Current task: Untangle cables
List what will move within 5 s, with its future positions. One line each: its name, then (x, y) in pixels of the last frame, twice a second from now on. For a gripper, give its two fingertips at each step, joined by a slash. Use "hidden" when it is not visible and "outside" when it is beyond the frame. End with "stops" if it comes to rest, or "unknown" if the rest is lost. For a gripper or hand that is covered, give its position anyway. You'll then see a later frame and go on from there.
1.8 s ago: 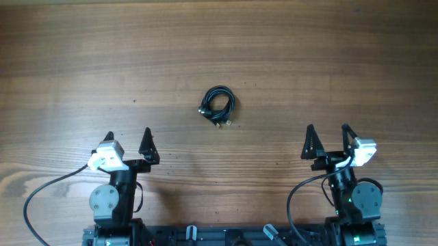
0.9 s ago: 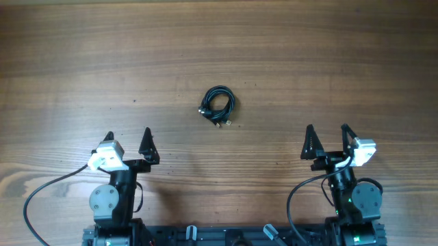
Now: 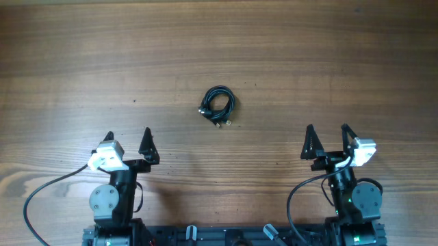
black cable bundle: (217, 106) (217, 106) (217, 106) (217, 106) (217, 106) (217, 106) (217, 106) (217, 106) (217, 106) (217, 104) (217, 97)
robot's left gripper: (112, 133)/(146, 129) (112, 132)/(146, 128) (112, 132)/(146, 128) (110, 127)/(145, 125) (108, 102)/(145, 98) (139, 66)/(176, 67) (177, 74)/(209, 77) (192, 89)/(221, 94) (200, 89)/(227, 95) (202, 94)/(216, 98) (211, 99)/(212, 99)
robot's right gripper: (309, 126)/(341, 125) (308, 126)/(340, 125) (304, 128)/(336, 123) (300, 129)/(332, 122) (298, 114)/(330, 106) (282, 88)/(311, 81) (273, 81)/(300, 78) (270, 80)/(295, 80) stops

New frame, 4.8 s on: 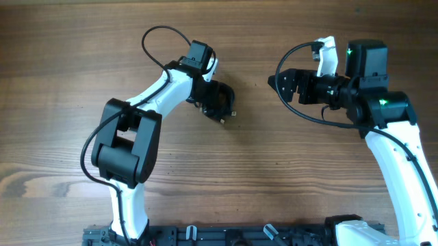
black cable bundle: (218, 102) (215, 89) (214, 80) (216, 82) (216, 83) (220, 88) (224, 90) stops
robot's left gripper: (208, 96)/(209, 96) (216, 88)/(217, 87) (223, 78)/(223, 78) (225, 79)/(226, 79) (226, 79)/(226, 79) (236, 86)/(236, 85) (231, 85)/(232, 85) stops
robot's right gripper: (270, 80)/(295, 81) (270, 74)/(294, 78) (252, 72)/(270, 72) (227, 74)/(240, 75) (220, 75)/(231, 78) (211, 78)/(223, 79) (225, 77)/(241, 81) (238, 83)/(254, 90) (233, 81)/(248, 87) (238, 78)/(253, 84) (231, 79)/(246, 85)

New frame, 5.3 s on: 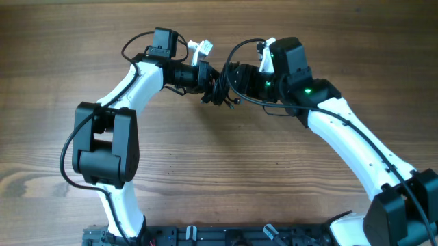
black cable bundle: (222, 86) (221, 88) (223, 89) (264, 98) (263, 95) (262, 93) (261, 91) (263, 91) (269, 88) (272, 86) (262, 90)
robot's left gripper: (228, 84)/(229, 84) (230, 85)/(231, 85) (232, 86)/(232, 85) (222, 89)/(229, 87) (236, 69)/(241, 68) (250, 73)/(255, 72) (258, 78)/(263, 78) (262, 82)/(262, 82) (256, 81)/(256, 81) (257, 85)/(257, 85) (240, 86)/(240, 86)
robot's right gripper: (225, 78)/(241, 83) (221, 82)/(232, 85) (226, 87)/(226, 87) (265, 93)/(266, 93) (267, 97)/(267, 98) (266, 89)/(266, 89) (261, 87)/(261, 87) (265, 86)/(265, 86) (278, 75)/(278, 75) (311, 65)/(311, 65) (325, 78)/(326, 78)

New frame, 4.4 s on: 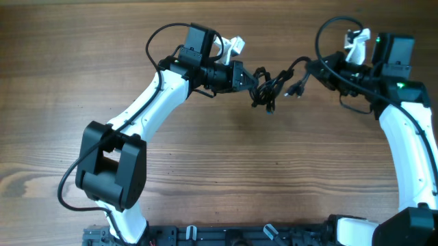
black cable bundle: (274, 85) (264, 90) (255, 94) (245, 98) (242, 86) (246, 81) (252, 80) (261, 80) (261, 80) (257, 79) (272, 66)
robot's left gripper: (256, 84)/(256, 84) (245, 86)/(245, 86) (224, 90)/(225, 90) (213, 92)/(213, 92) (229, 79)/(229, 79) (242, 67)/(242, 67) (247, 65)/(247, 65) (254, 65)/(254, 65) (254, 66)/(254, 66) (254, 66)/(254, 66) (249, 72)/(249, 72)
robot's right gripper: (308, 65)/(308, 65) (323, 74)/(323, 74) (325, 89)/(326, 89) (322, 89)/(325, 93) (292, 72)/(303, 76) (265, 74)/(276, 80) (261, 71)/(272, 77) (262, 66)/(272, 71) (262, 61)/(271, 66) (254, 65)/(257, 67) (292, 47)/(292, 47)

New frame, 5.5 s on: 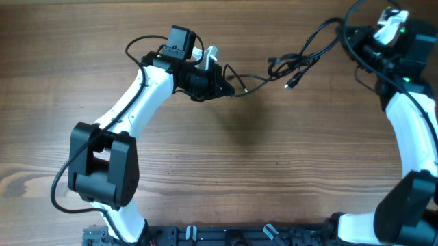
black cable bundle: (291, 61) (298, 67) (271, 82) (245, 97) (237, 103) (237, 104) (237, 104) (237, 104) (242, 100) (238, 108) (235, 116)
robot's left gripper: (232, 91)/(232, 91) (219, 97)/(222, 96) (205, 102)/(214, 102) (179, 86)/(190, 83) (216, 75)/(228, 76) (255, 89)/(266, 92) (243, 93)/(262, 91) (245, 89)/(260, 83) (248, 91)/(260, 85) (248, 89)/(261, 84) (240, 109)/(255, 107)
robot's right gripper: (339, 28)/(339, 28) (347, 39)/(347, 39) (278, 79)/(278, 79) (230, 85)/(253, 92) (262, 76)/(284, 89) (287, 75)/(309, 91) (293, 77)/(314, 95) stops

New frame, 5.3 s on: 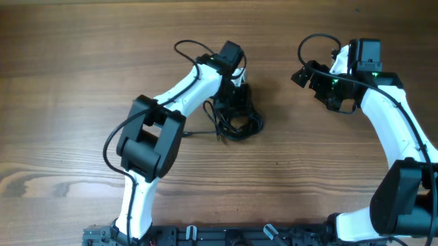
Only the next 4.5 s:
black cable bundle: (233, 120) (233, 120) (233, 120) (233, 120) (233, 120) (233, 120) (233, 120) (231, 126) (241, 97) (229, 83)
robot's left gripper: (238, 112)/(252, 111) (240, 111)/(257, 114) (243, 114)/(258, 122) (244, 120)/(257, 127) (237, 122)/(251, 136) (235, 126)/(248, 140) (238, 133)/(248, 144) (243, 139)/(244, 139) (256, 90)/(257, 90) (242, 68)/(242, 68)
robot's right gripper: (293, 78)/(315, 94) (293, 78)/(315, 94) (293, 78)/(315, 94) (293, 78)/(315, 94) (293, 78)/(316, 94) (293, 78)/(316, 94) (293, 78)/(316, 94) (293, 78)/(316, 94) (287, 74)/(307, 88) (269, 63)/(281, 71)

